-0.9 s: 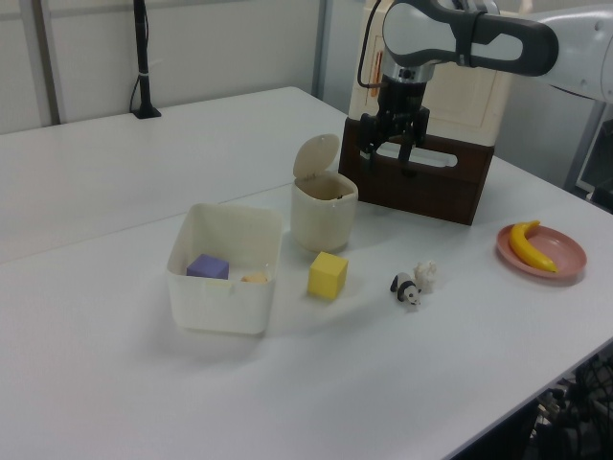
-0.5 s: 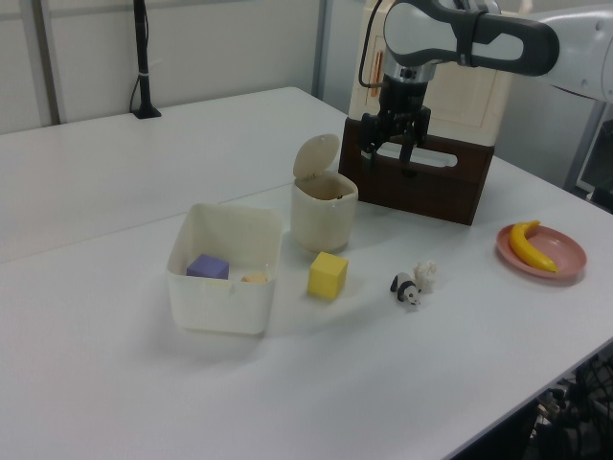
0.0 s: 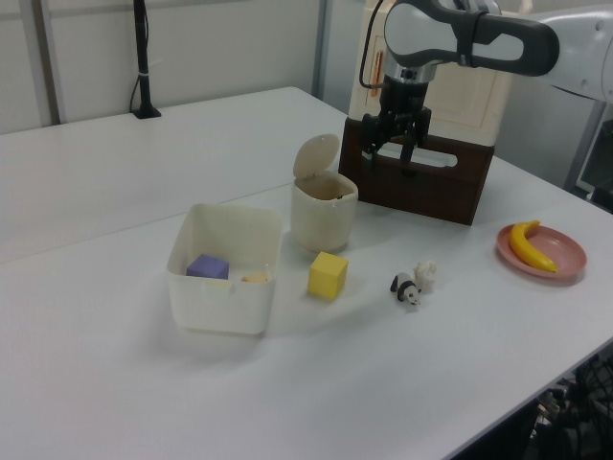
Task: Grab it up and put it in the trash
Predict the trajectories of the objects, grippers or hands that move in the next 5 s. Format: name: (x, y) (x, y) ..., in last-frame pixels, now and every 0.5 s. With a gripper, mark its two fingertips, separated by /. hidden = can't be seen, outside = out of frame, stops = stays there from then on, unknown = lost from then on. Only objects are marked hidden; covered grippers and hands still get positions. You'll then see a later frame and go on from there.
black and white panda figurine: (405, 289) (405, 289) (405, 289) (405, 289) (405, 289) (405, 289) (401, 289) (395, 286) (387, 279) stops
gripper: (404, 162)/(369, 170) (404, 164)/(371, 172) (409, 172)/(379, 184) (430, 212)/(403, 229) (443, 253)/(419, 273) (440, 284)/(421, 303) (415, 300)/(405, 309) (407, 301)/(404, 303) (409, 277)/(396, 291) (429, 240)/(413, 264) (432, 259)/(421, 280)

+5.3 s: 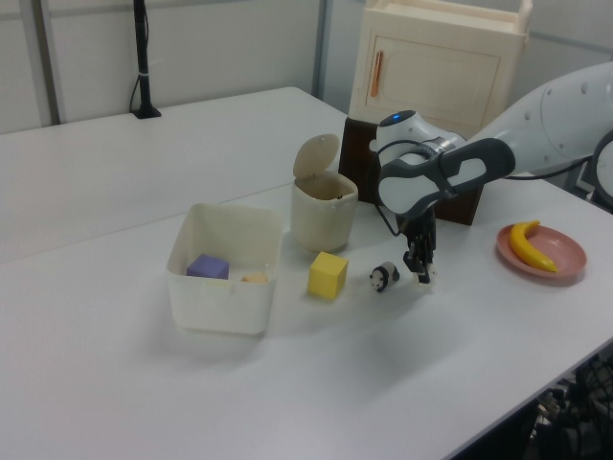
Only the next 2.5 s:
crumpled white paper ball: (424, 276) (403, 238) (369, 179) (328, 186) hidden hidden
gripper: (430, 273)/(426, 281) (419, 242)/(418, 245) (371, 180)/(369, 181) (333, 180)/(318, 184) (351, 160)/(316, 166) (406, 157)/(368, 167)

